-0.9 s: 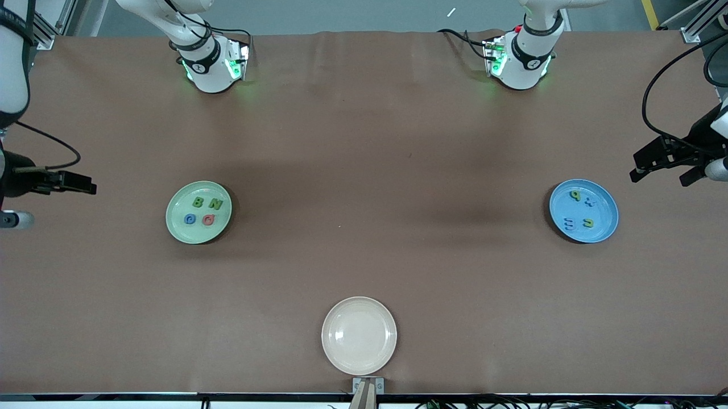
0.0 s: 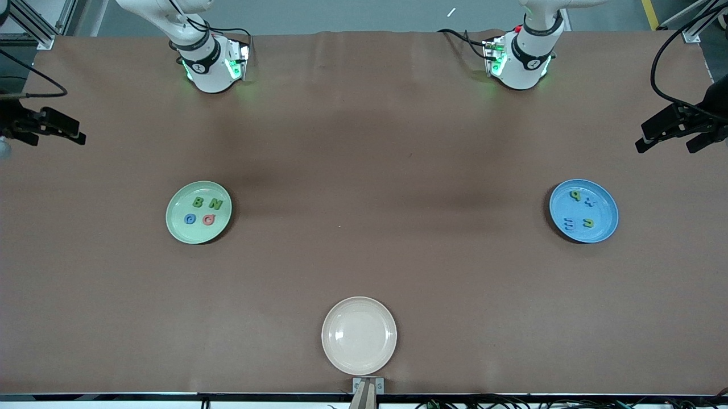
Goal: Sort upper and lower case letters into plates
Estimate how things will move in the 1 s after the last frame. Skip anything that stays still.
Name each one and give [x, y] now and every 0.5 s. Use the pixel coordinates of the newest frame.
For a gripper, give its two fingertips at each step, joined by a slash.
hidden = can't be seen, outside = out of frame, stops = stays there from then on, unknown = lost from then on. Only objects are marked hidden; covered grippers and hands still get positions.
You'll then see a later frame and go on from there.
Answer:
robot's right gripper: [40, 142]/[84, 141] [29, 128]/[74, 127] [32, 127]/[78, 125]

